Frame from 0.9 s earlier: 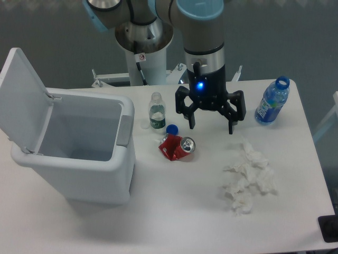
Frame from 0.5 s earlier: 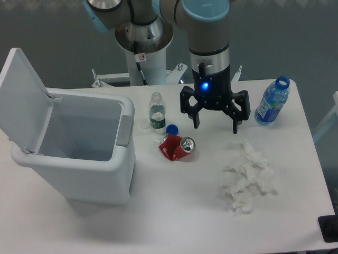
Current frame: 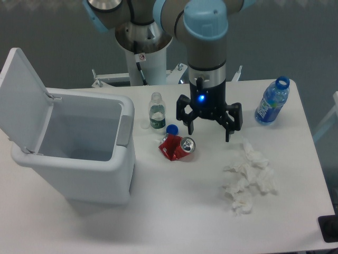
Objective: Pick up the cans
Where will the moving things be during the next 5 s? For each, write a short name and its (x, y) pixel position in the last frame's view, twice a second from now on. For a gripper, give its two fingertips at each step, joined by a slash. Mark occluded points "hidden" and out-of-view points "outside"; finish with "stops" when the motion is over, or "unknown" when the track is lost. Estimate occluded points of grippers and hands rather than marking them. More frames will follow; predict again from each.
gripper: (226, 139)/(192, 132) (212, 146)/(182, 138) (206, 150)/(177, 141) (209, 150)/(182, 143) (207, 153)/(180, 145) (202, 149)/(176, 141) (203, 151)/(177, 143) (202, 151)/(177, 143) (201, 150)/(177, 142) (200, 151)/(179, 144) (197, 151)/(180, 145)

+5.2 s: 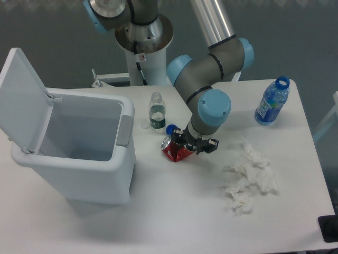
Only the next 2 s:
crushed red can: (179, 149) (183, 145) (190, 139) (196, 134) (201, 133)
gripper: (196, 150)/(181, 145) (200, 148)/(184, 143) (210, 139)/(193, 134) (218, 137)/(200, 129) (222, 138)/(204, 129)

